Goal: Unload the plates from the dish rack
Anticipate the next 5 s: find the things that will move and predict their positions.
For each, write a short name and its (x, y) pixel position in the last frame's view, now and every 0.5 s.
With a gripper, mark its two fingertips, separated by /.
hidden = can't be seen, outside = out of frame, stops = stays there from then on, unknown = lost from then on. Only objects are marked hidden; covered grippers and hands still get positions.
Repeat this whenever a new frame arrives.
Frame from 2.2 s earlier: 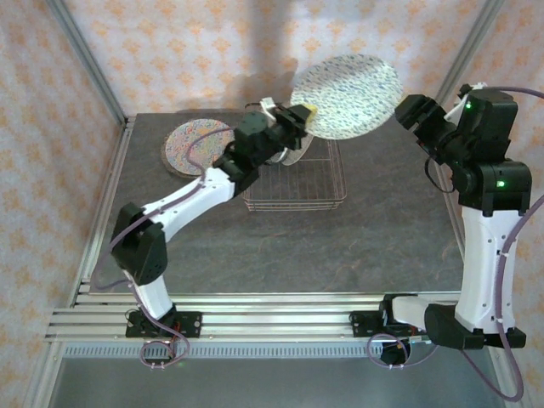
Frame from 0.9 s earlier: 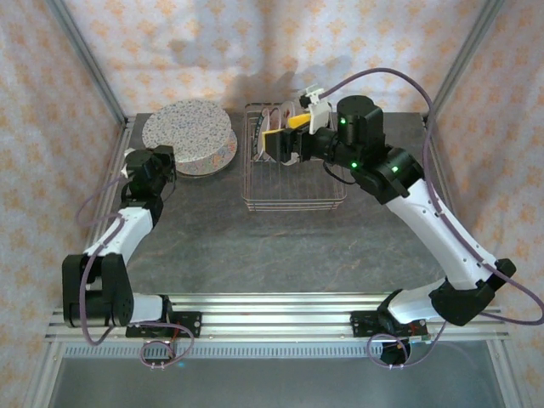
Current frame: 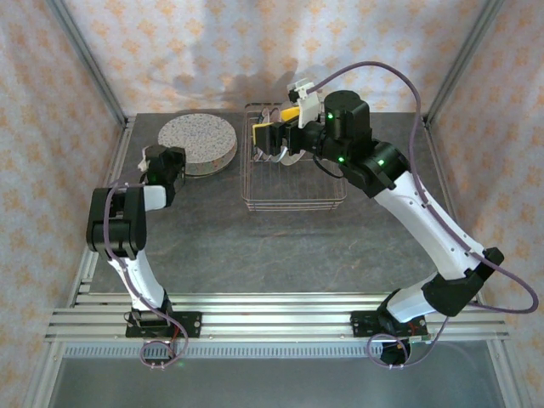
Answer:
robot's left gripper: (181, 151)/(181, 150) (182, 152)/(182, 150) (184, 153)/(184, 152) (184, 155)/(184, 150) (184, 161)/(185, 148) (182, 168)/(185, 153) (180, 173)/(184, 157) (177, 175)/(183, 155) (178, 172)/(184, 149) (207, 158)/(216, 133) (228, 146)/(246, 135)
robot's right gripper: (255, 129)/(281, 115) (257, 128)/(282, 115) (258, 129)/(284, 117) (258, 130)/(284, 117) (258, 129)/(285, 117) (259, 129)/(285, 117) (259, 128)/(286, 117) (272, 117)/(304, 112) (288, 115)/(319, 118) (310, 102)/(334, 109) (312, 114)/(325, 119)

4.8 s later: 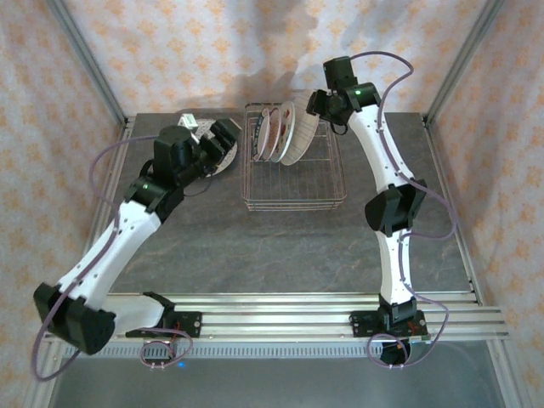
cream plaid plate: (299, 129) (299, 129) (299, 128) (300, 124) (316, 112) (339, 108) (363, 107) (372, 111) (368, 112) (361, 106) (342, 94)
robot's left gripper: (223, 148)/(237, 127) (229, 144)/(256, 144) (229, 142)/(258, 144) (229, 143)/(258, 144) (232, 145)/(260, 144) (259, 143)/(281, 131) (314, 163)/(327, 141) (337, 150)/(340, 133) (339, 140)/(339, 136) (333, 128)/(333, 127) (319, 118)/(319, 117)
robot's right gripper: (313, 109)/(330, 114) (311, 119)/(320, 122) (314, 121)/(315, 122) (315, 117)/(316, 117) (329, 106)/(330, 106) (360, 97)/(361, 97) (395, 104)/(396, 105) (392, 119)/(393, 120) (389, 122)/(390, 123) (385, 115)/(391, 125) (396, 114)/(411, 134)

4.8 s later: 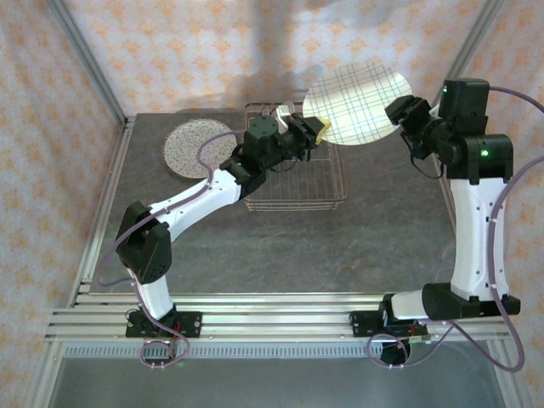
cream plaid plate: (357, 104) (319, 80) (246, 80) (198, 121) (192, 135) (194, 141) (197, 143) (198, 143) (198, 145) (199, 147) (201, 149)
robot's left gripper: (326, 123)/(327, 122) (295, 102)/(295, 102) (224, 102)/(224, 101) (180, 143)/(180, 142) (181, 158)/(181, 158) (185, 161)/(185, 160) (186, 159)/(186, 159) (188, 160)/(188, 159) (190, 162)/(190, 156) (190, 168)/(191, 156) (191, 176)/(193, 163)
robot's right gripper: (391, 111)/(404, 131) (384, 105)/(402, 119) (318, 130)/(342, 120) (274, 152)/(296, 134) (271, 150)/(294, 133) (271, 148)/(295, 133) (271, 146)/(296, 130) (268, 145)/(292, 129) stops

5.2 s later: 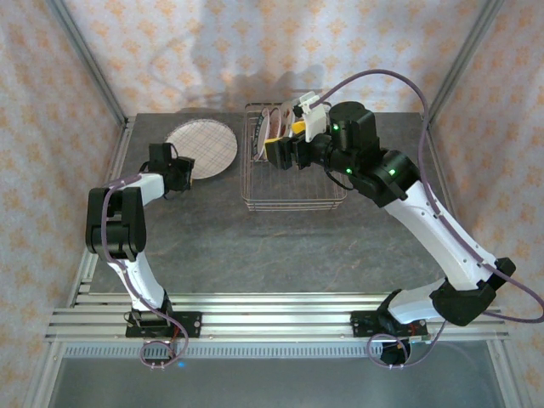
robot's left gripper: (190, 178)/(192, 165) (189, 176)/(191, 163) (186, 171)/(189, 157) (207, 178)/(214, 154) (214, 170)/(220, 147) (218, 169)/(225, 145) (241, 145)/(255, 126) (244, 160)/(261, 148) (223, 160)/(239, 148) (203, 156)/(222, 145) (193, 154)/(215, 144)
robot's right gripper: (267, 143)/(291, 128) (267, 143)/(291, 128) (267, 143)/(291, 129) (268, 142)/(293, 128) (270, 142)/(296, 129) (270, 142)/(297, 128) (293, 107)/(314, 107) (290, 122)/(302, 124) (288, 125)/(294, 126) stops

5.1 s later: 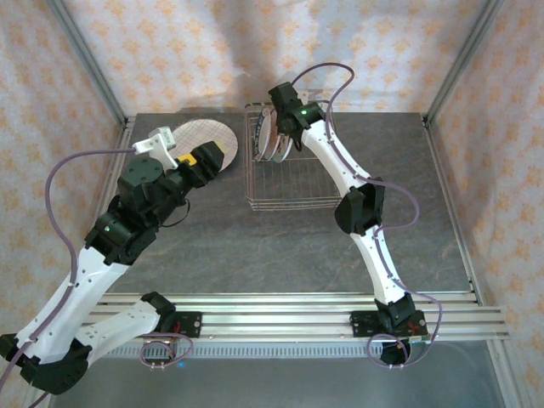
watermelon pattern plate: (285, 132) (292, 114) (311, 105) (348, 99) (348, 112) (344, 111) (303, 121) (262, 131) (221, 141) (202, 186) (200, 211)
robot's left gripper: (195, 154)/(217, 144) (204, 154)/(225, 142) (241, 159)/(257, 143) (296, 151)/(306, 130) (323, 140)/(327, 127) (321, 128)/(321, 127) (315, 132)/(316, 130) (267, 131)/(267, 129) (200, 156)/(200, 155) (180, 204)/(181, 202) (180, 230)/(180, 228)
robot's right gripper: (294, 124)/(296, 124) (307, 107)/(309, 107) (330, 96)/(333, 96) (374, 97)/(376, 98) (374, 114)/(376, 116) (374, 118)/(375, 119) (363, 113)/(377, 125) (338, 109)/(359, 118) (280, 143)/(301, 135) (262, 174)/(278, 151) (261, 181)/(276, 156)

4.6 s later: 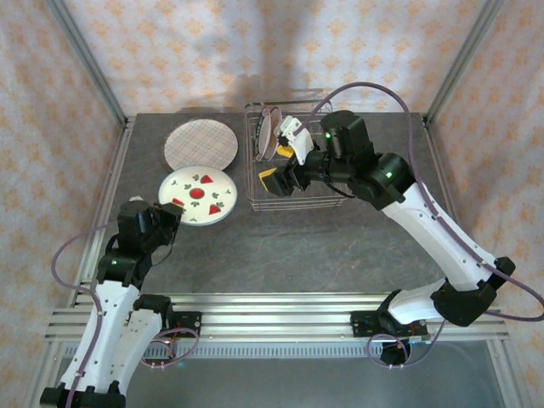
watermelon pattern plate: (198, 196) (200, 215) (203, 223) stops
robot's left gripper: (179, 209)/(179, 207) (181, 232)/(181, 231) (185, 234)/(186, 232) (188, 232)/(189, 231) (188, 239)/(191, 231) (186, 247)/(191, 235) (175, 243)/(186, 220) (177, 181)/(191, 161) (189, 151)/(208, 141) stops
robot's right gripper: (262, 176)/(278, 152) (260, 181)/(275, 157) (260, 183)/(274, 159) (257, 183)/(272, 159) (257, 183)/(273, 159) (261, 171)/(281, 152) (273, 123)/(295, 123) (276, 123)/(289, 125) (276, 131)/(285, 133) (275, 132)/(280, 133) (281, 131)/(283, 131)

